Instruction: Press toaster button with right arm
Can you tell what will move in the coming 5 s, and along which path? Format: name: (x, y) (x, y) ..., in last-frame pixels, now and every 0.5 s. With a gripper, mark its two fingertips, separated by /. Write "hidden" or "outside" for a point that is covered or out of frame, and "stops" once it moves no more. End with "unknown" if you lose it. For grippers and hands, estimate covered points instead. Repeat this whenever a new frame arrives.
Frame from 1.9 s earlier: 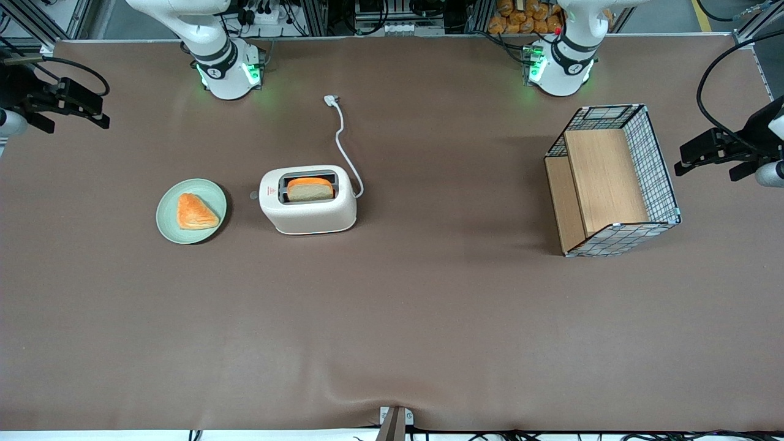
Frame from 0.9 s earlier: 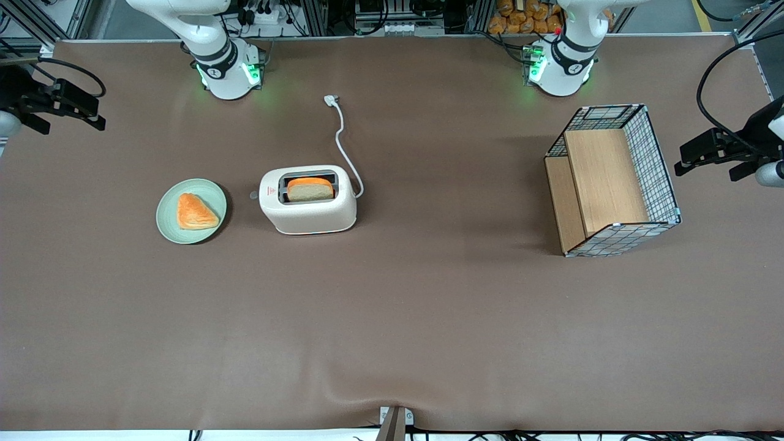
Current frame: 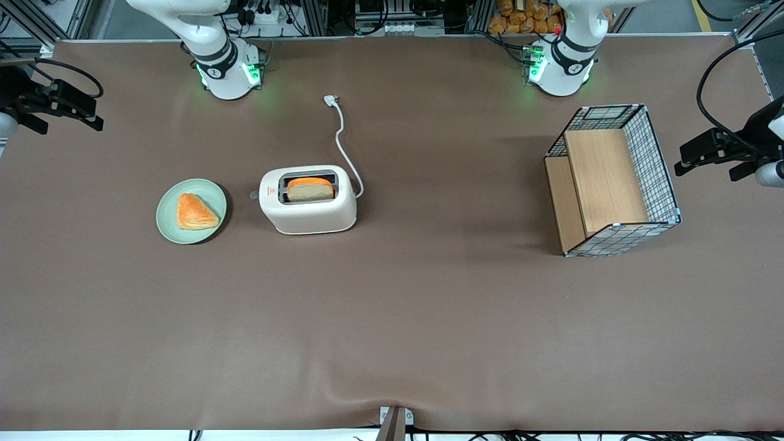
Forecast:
left gripper: (102, 129)/(103, 123) (102, 128)/(103, 123) (102, 127)/(103, 122) (102, 127)/(103, 122) (104, 129)/(105, 124) (108, 134)/(110, 128) (127, 143)/(128, 137) (163, 155)/(163, 148) (198, 165)/(198, 160) (223, 173)/(223, 168) (238, 178)/(238, 173)

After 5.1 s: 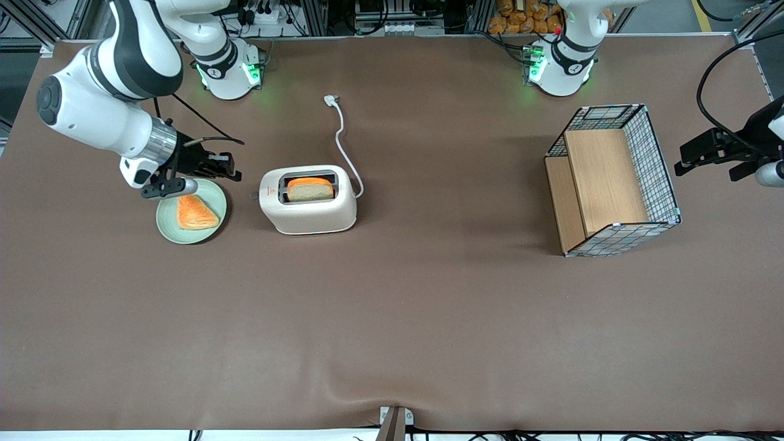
left gripper: (241, 179)/(241, 174) (245, 188)/(245, 183) (250, 192)/(250, 187) (255, 195)/(255, 191) (258, 197)/(258, 193) (258, 200)/(258, 195) (258, 201)/(258, 196) stops

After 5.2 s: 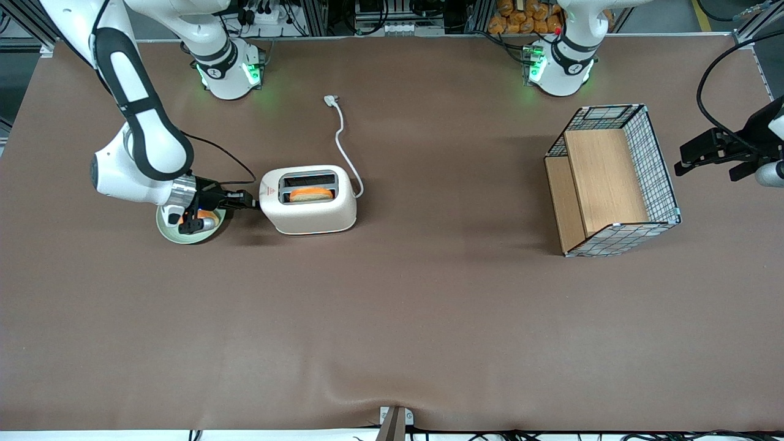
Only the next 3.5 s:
left gripper: (260, 207)/(260, 202) (225, 191)/(225, 186) (176, 167)/(176, 162) (135, 148)/(136, 141) (113, 143)/(114, 135) (98, 144)/(100, 137) stops

